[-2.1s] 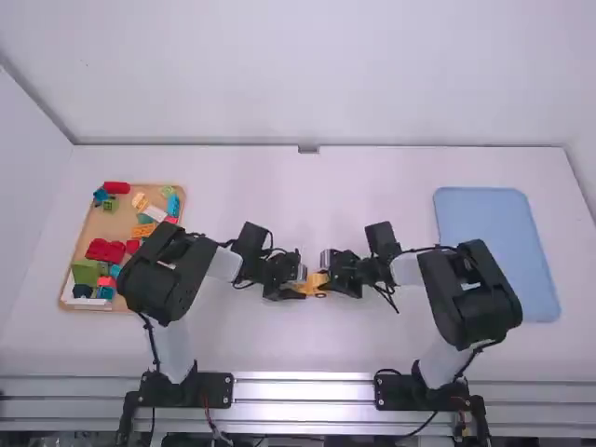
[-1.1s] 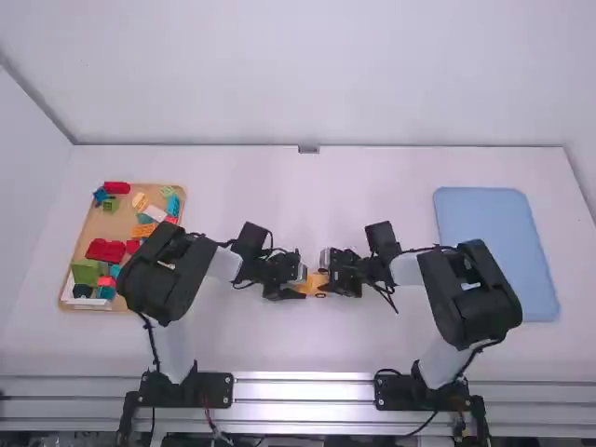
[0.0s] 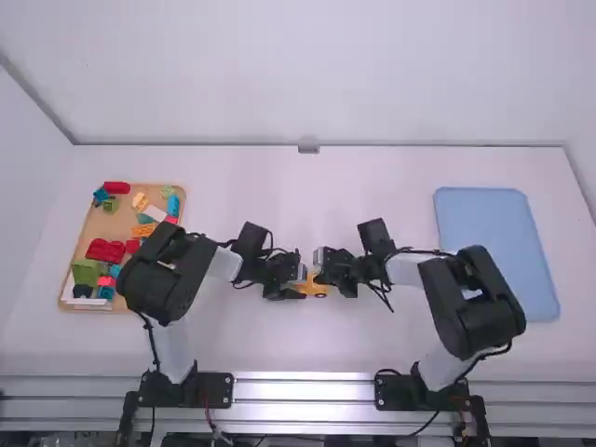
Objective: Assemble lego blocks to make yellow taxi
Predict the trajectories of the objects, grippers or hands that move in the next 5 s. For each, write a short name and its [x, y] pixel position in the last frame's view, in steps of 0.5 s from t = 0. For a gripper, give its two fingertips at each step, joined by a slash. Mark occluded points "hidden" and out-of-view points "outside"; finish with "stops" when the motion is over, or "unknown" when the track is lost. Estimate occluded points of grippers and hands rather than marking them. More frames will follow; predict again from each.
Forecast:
robot's left gripper: [307, 276]/[305, 296] [306, 275]/[304, 295] [307, 276]/[305, 296] [307, 272]/[305, 293] [306, 260]/[305, 294] [288, 248]/[289, 282] [206, 180]/[237, 205] [72, 170]/[123, 165] [75, 153]/[121, 157] [112, 191]/[144, 197] [128, 196]/[146, 200]
robot's right gripper: [315, 281]/[315, 281] [314, 280]/[314, 280] [316, 281]/[316, 281] [316, 255]/[325, 218] [322, 257]/[336, 222] [325, 252]/[340, 219] [320, 246]/[336, 212] [316, 237]/[333, 203] stops

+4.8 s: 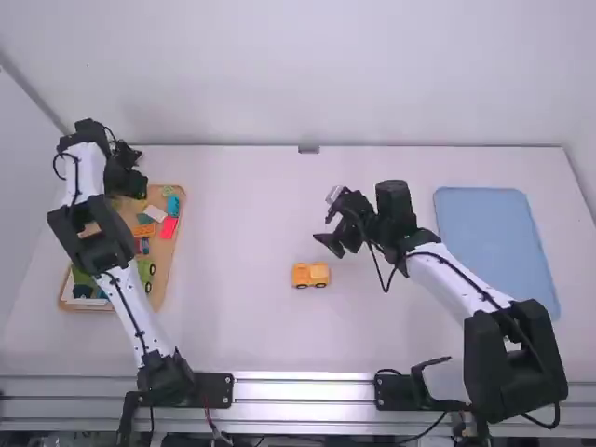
robot's left gripper: [121, 191]/[145, 196] [132, 200]/[148, 204] [133, 202]/[145, 205] [135, 206]/[142, 207] [137, 204]/[143, 205] [134, 167]/[141, 169] [202, 192]/[206, 199] [267, 205]/[270, 213] [273, 205]/[276, 213] [279, 208]/[282, 216] [279, 207]/[282, 215]
robot's right gripper: [315, 235]/[334, 203] [314, 234]/[334, 203] [314, 234]/[334, 203] [314, 235]/[334, 204] [313, 230]/[334, 199] [309, 214]/[334, 188] [309, 205]/[332, 182] [290, 214]/[298, 202] [287, 216]/[294, 206] [278, 216]/[285, 207] [279, 212]/[283, 208]

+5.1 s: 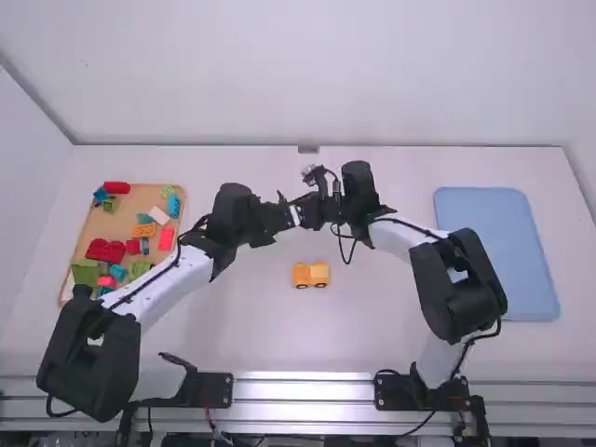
yellow lego block: hidden [297, 220] [296, 222] [296, 226] [292, 223] [291, 220] [288, 217] [282, 222] [276, 231] [274, 262] [273, 277]
robot's left gripper: [279, 207]/[282, 216] [273, 208]/[285, 246] [285, 212]/[291, 249] [289, 223]/[291, 252] [287, 210]/[287, 242] [285, 210]/[287, 232] [286, 212]/[287, 229] [285, 216]/[286, 227] [270, 228]/[271, 239] [270, 257]/[269, 268] [268, 275]/[267, 285]
robot's right gripper: [279, 212]/[284, 208] [294, 215]/[297, 210] [296, 232]/[297, 223] [294, 234]/[292, 223] [291, 229]/[289, 217] [290, 226]/[288, 215] [287, 223]/[285, 212] [287, 228]/[285, 207] [299, 215]/[308, 183] [309, 194]/[331, 167] [313, 186]/[338, 161]

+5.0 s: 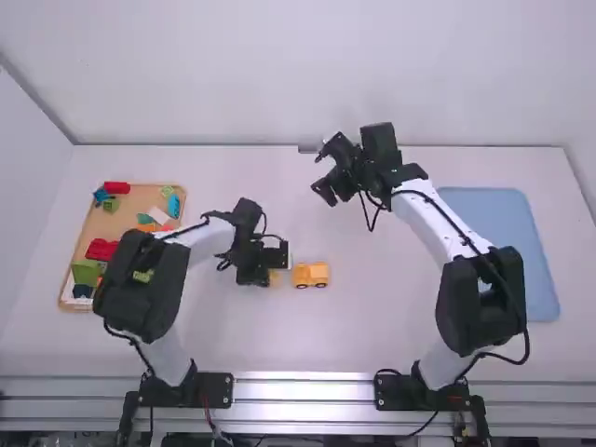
robot's left gripper: [268, 275]/[267, 285] [270, 270]/[270, 281] [269, 260]/[268, 293] [279, 212]/[277, 248] [277, 218]/[275, 252] [267, 237]/[261, 272] [266, 243]/[259, 278] [269, 248]/[270, 284] [272, 256]/[274, 290] [276, 266]/[277, 284] [275, 269]/[276, 278]
robot's right gripper: [313, 186]/[338, 161] [314, 185]/[339, 160] [314, 185]/[339, 160] [320, 190]/[345, 165] [329, 212]/[356, 183] [329, 241]/[352, 208] [343, 279]/[348, 238] [337, 276]/[339, 236] [332, 281]/[333, 241] stops

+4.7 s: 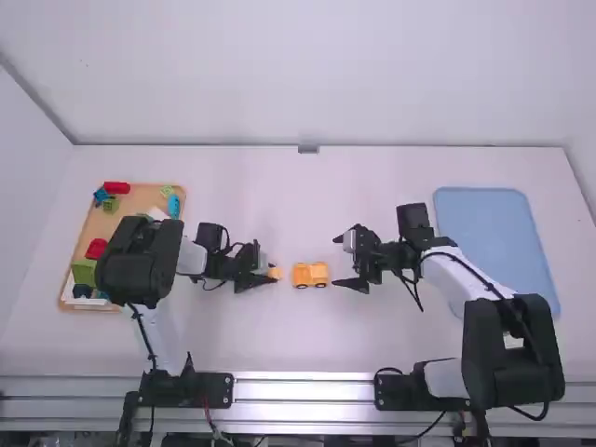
yellow lego block: [275, 274] [272, 266] [284, 268] [291, 270] [295, 271] [299, 270] stops
robot's left gripper: [276, 270]/[277, 279] [274, 262]/[275, 272] [288, 264]/[288, 275] [290, 261]/[291, 271] [300, 268]/[300, 278] [301, 267]/[301, 277] [303, 266]/[304, 276] [303, 267]/[304, 278] [302, 261]/[304, 284] [303, 261]/[303, 262] [303, 273]/[303, 273]
robot's right gripper: [333, 281]/[333, 241] [331, 276]/[333, 236] [319, 296]/[319, 260] [310, 287]/[309, 257] [312, 283]/[312, 265] stops

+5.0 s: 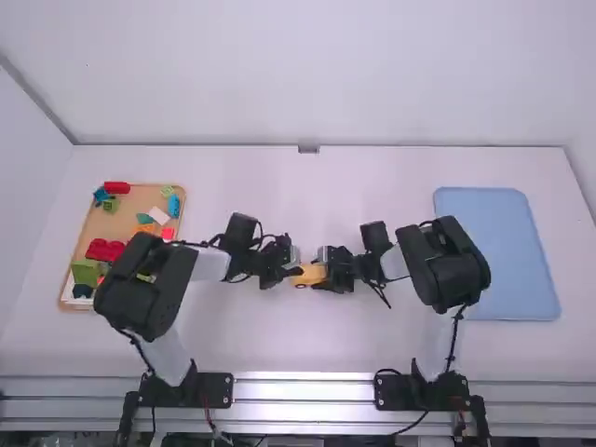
robot's left gripper: [303, 273]/[303, 273] [303, 272]/[303, 272] [285, 209]/[297, 246] [205, 187]/[241, 207] [130, 198]/[174, 193] [113, 203]/[152, 191] [128, 209]/[161, 195] [141, 237]/[151, 210] [148, 236]/[150, 218] [150, 237]/[152, 223] [150, 233]/[150, 225]
robot's right gripper: [312, 284]/[312, 264] [312, 284]/[312, 264] [311, 279]/[312, 259] [312, 282]/[317, 249] [330, 270]/[342, 235] [330, 262]/[343, 225] stops

